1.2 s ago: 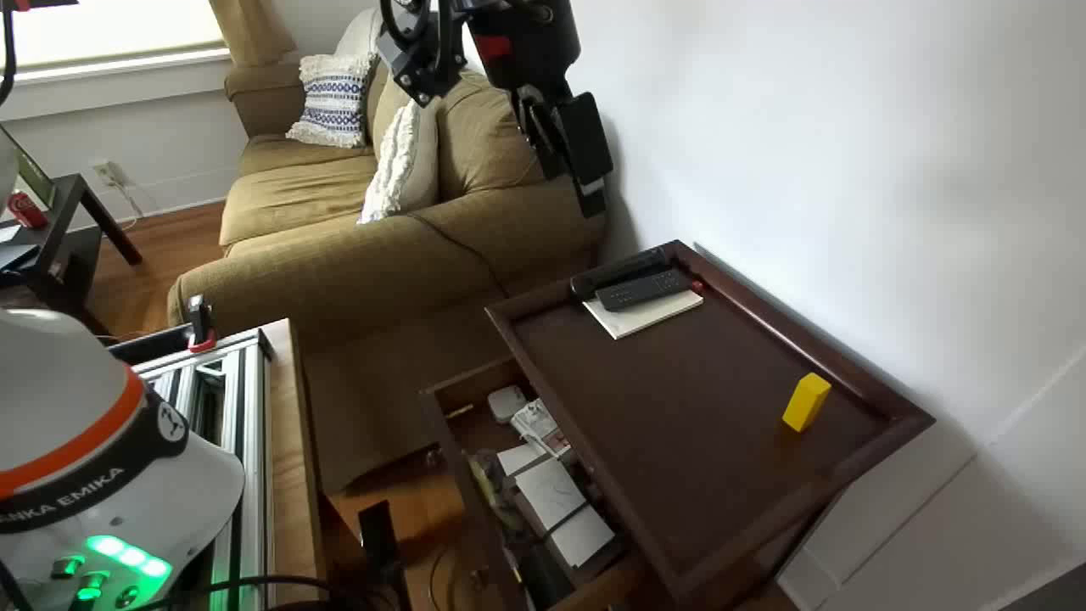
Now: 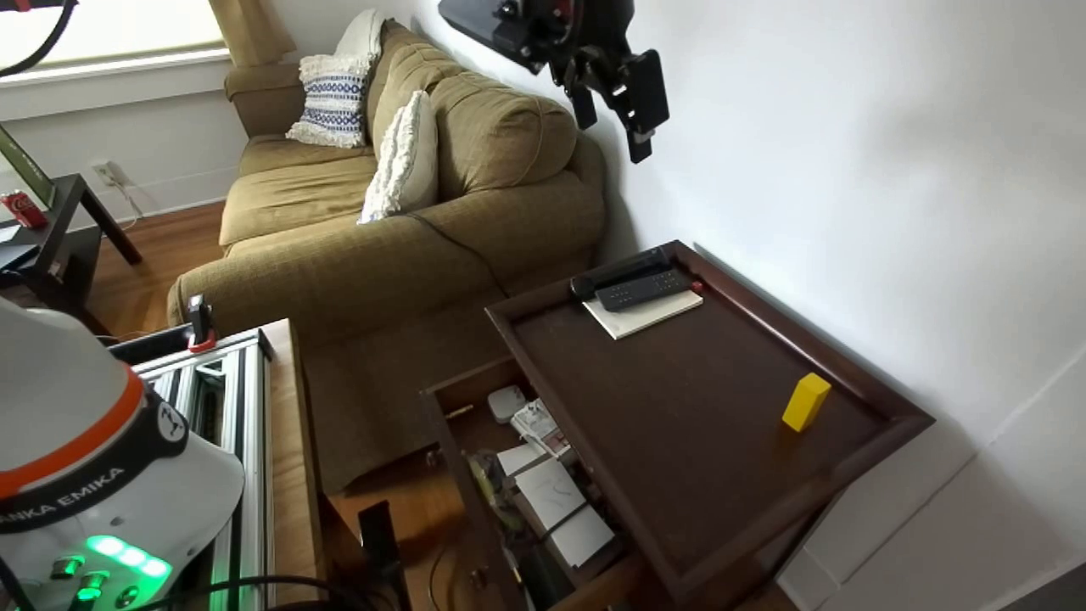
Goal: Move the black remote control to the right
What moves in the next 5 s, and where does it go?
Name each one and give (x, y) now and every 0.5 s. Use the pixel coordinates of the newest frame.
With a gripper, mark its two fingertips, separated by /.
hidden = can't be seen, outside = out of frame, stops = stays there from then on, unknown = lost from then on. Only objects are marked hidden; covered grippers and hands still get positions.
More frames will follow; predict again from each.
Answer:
gripper: (641, 158)/(590, 129) (634, 176)/(594, 144) (649, 221)/(617, 191) (660, 248)/(629, 220) (657, 277)/(628, 248) (660, 273)/(631, 245) (665, 279)/(636, 250) (668, 293)/(639, 263) (665, 297)/(642, 271) stops

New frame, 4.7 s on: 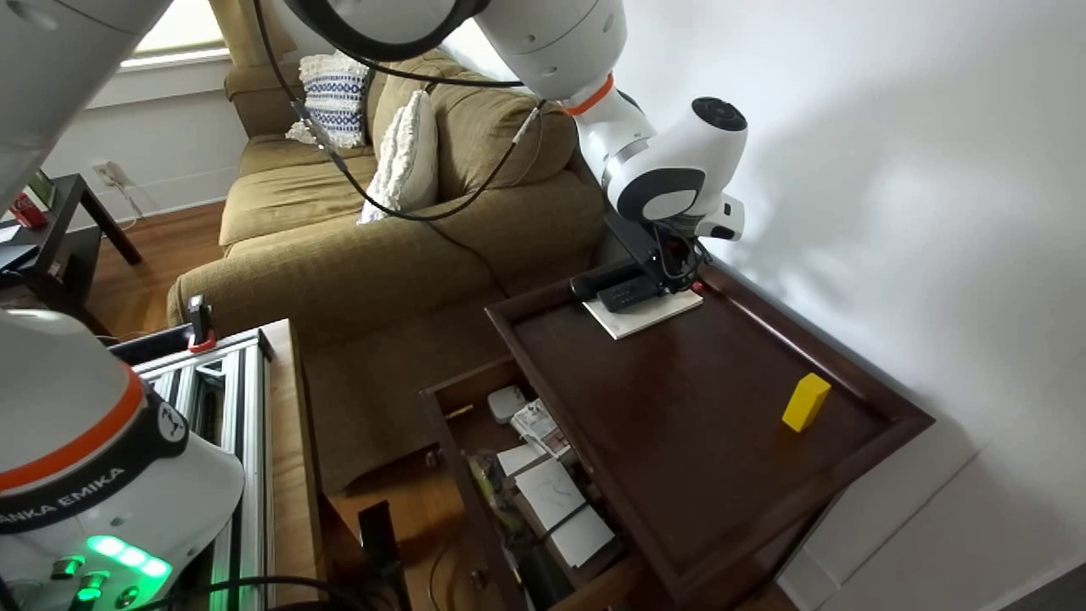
black remote control: (645, 289) (634, 293) (618, 293) (607, 314) (622, 342) (637, 370) (641, 393) (649, 425) (652, 440) stops
gripper: (663, 293)/(648, 276) (654, 299)/(639, 280) (637, 293)/(623, 275) (633, 323)/(622, 303) (639, 352)/(635, 328) (654, 391)/(657, 366) (646, 414)/(659, 392) (648, 441)/(669, 421) (645, 455)/(672, 439) (644, 464)/(691, 428) (636, 444)/(668, 390)

